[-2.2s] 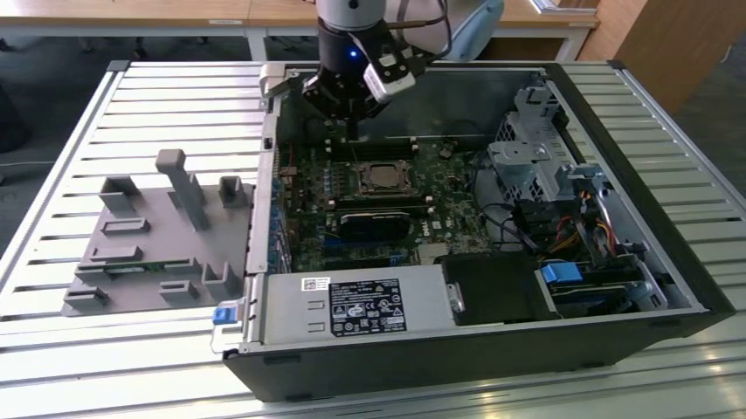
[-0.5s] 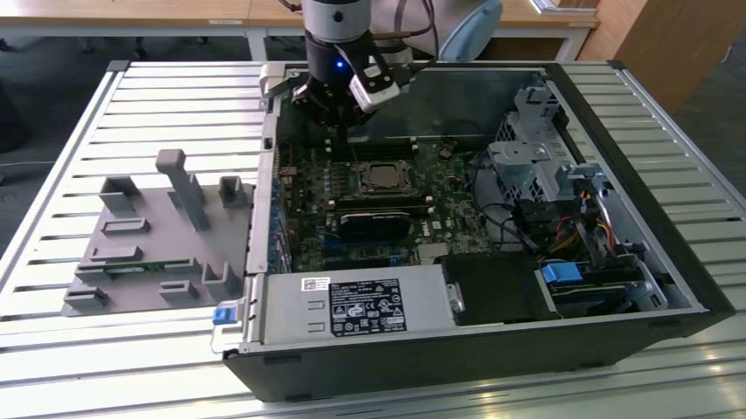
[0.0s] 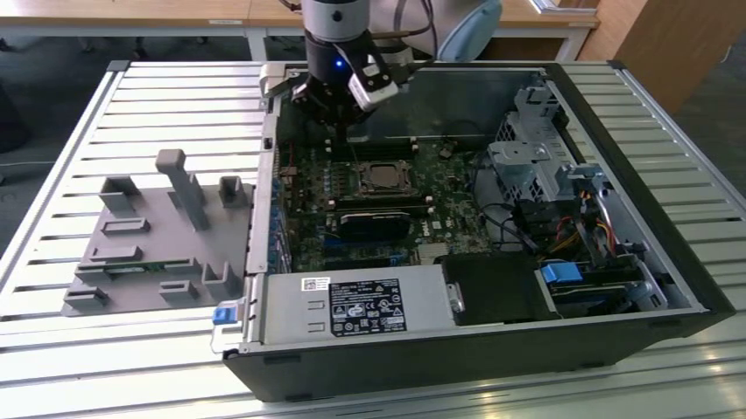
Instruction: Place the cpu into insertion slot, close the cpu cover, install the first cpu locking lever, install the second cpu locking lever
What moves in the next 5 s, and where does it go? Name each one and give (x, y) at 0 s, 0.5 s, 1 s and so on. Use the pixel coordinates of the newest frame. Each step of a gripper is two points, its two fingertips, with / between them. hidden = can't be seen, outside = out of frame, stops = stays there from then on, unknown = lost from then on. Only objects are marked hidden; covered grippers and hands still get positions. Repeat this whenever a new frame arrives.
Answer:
first metal cpu locking lever: (354, 151) (354, 151) (355, 151) (356, 150) (366, 151) (378, 154) stops
gripper: (341, 149)/(341, 150) (341, 149)/(341, 149) (344, 149)/(343, 149) (349, 148)/(349, 148) (358, 148)/(357, 148) (370, 149)/(370, 149) (372, 148)/(372, 148) (373, 146)/(372, 146) (375, 147)/(374, 147) stops

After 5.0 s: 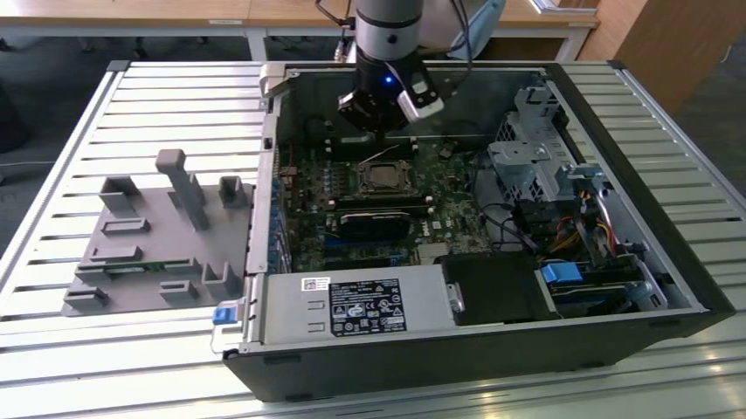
gripper: (378, 152)/(378, 152) (380, 152)/(380, 152) (384, 152)/(383, 153) (386, 153)/(386, 153) (388, 154)/(387, 154) (389, 156)/(388, 156) (390, 158)/(389, 158) (390, 160)/(390, 160) stops

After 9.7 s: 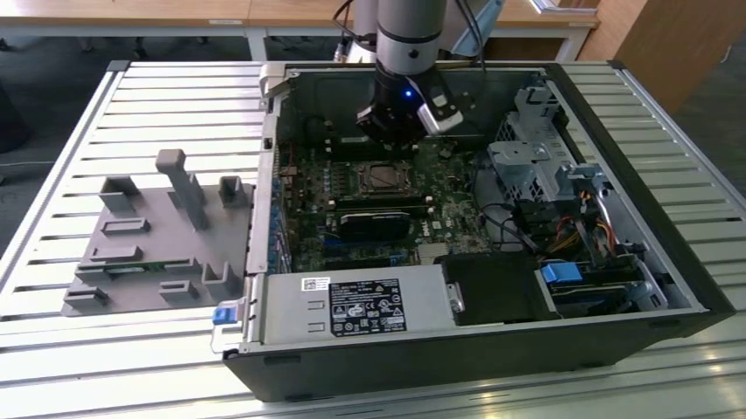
gripper: (393, 165)/(393, 165) (394, 166)/(393, 166) (394, 163)/(394, 163) (395, 156)/(395, 156) (395, 155)/(395, 155) (396, 159)/(396, 159) (397, 165)/(397, 165) (398, 171)/(398, 171) (399, 176)/(398, 176) (399, 176)/(398, 176) (400, 181)/(400, 181)

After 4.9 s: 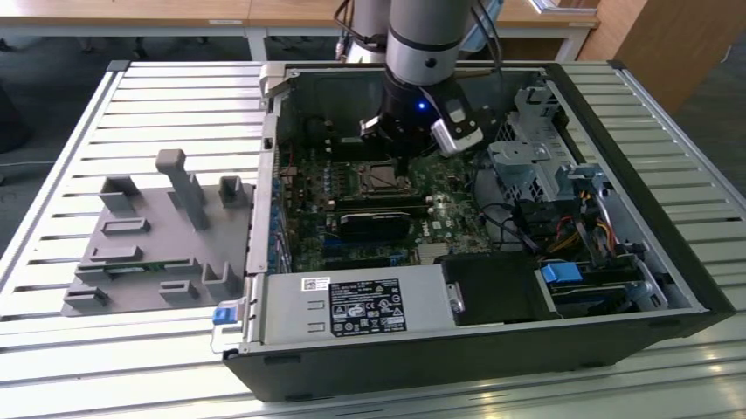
gripper: (400, 180)/(399, 180) (401, 185)/(400, 185) (396, 187)/(395, 187) (388, 189)/(387, 189) (381, 190)/(380, 190) (378, 193)/(378, 193) (376, 196)/(376, 196) (372, 196)/(372, 196) stops

